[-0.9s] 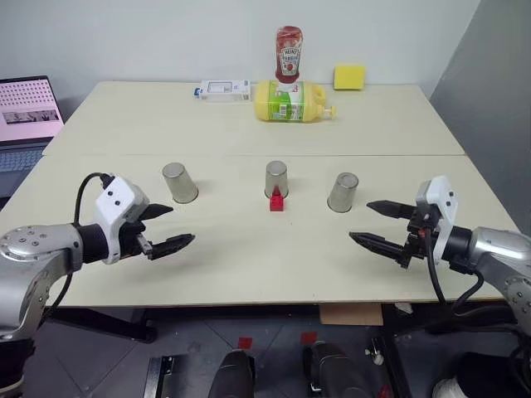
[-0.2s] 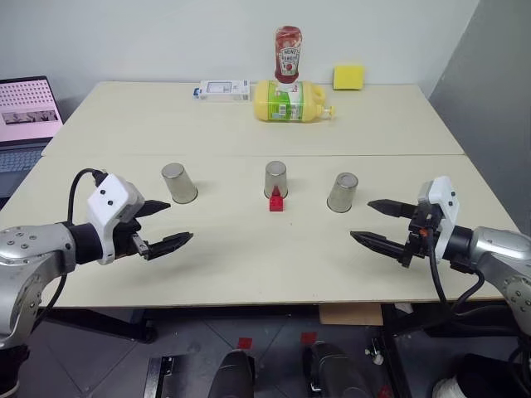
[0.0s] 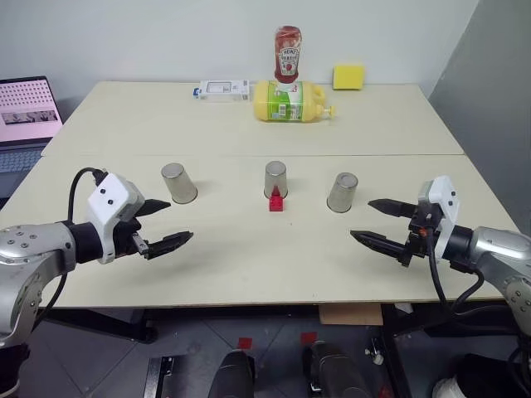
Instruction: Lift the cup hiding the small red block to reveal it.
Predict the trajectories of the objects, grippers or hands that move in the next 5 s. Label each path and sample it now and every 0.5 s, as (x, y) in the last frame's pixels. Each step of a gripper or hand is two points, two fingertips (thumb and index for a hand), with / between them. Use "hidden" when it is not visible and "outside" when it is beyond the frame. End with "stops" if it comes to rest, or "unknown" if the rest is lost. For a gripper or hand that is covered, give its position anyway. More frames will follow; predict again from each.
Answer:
steel cup: (276, 179) (276, 179) (276, 179) (277, 187) (215, 185) (174, 182) (177, 181) (178, 181) (173, 177) (160, 166) (138, 173)
steel cup: (179, 183) (179, 183) (179, 183) (179, 183) (228, 185) (261, 186) stops
small red block: (276, 203) (276, 203) (276, 203) hidden hidden hidden hidden hidden hidden hidden (184, 189)
left gripper: (193, 233)/(171, 203) (197, 235)/(175, 205) (197, 230)/(175, 201) (197, 228)/(174, 199) (196, 230)/(174, 201) (182, 214)/(156, 189) (166, 198)/(135, 183) (179, 190)/(150, 176) (186, 180)/(159, 168) (175, 167)/(149, 158) (154, 170)/(128, 164)
right gripper: (350, 231)/(368, 202) (348, 229)/(368, 201) (348, 226)/(367, 198) (348, 227)/(367, 198) (346, 228)/(365, 198) (334, 224)/(352, 193) (307, 221)/(324, 188) (294, 221)/(310, 187) (292, 223)/(308, 188) (296, 229)/(311, 194) (297, 231)/(312, 196)
hand on the left: outside outside outside (149, 184)/(137, 169) (218, 195)/(205, 187) (397, 175)/(387, 170) outside outside outside outside outside
hand on the right: outside outside (373, 145)/(353, 141) (311, 183)/(289, 180) (224, 195)/(209, 178) outside outside outside outside outside outside

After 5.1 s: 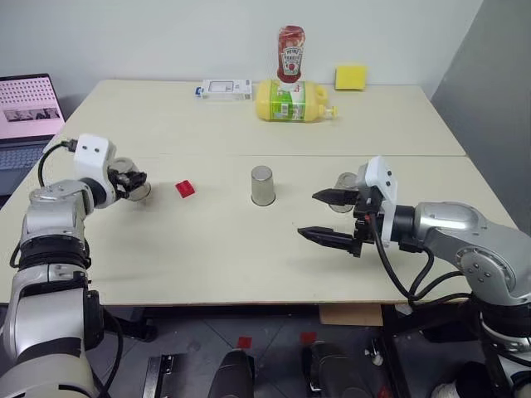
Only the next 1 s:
steel cup: (130, 179) (125, 189) (125, 189)
left gripper: (147, 176)/(120, 170) (150, 183)/(117, 177) (139, 153)/(101, 135)

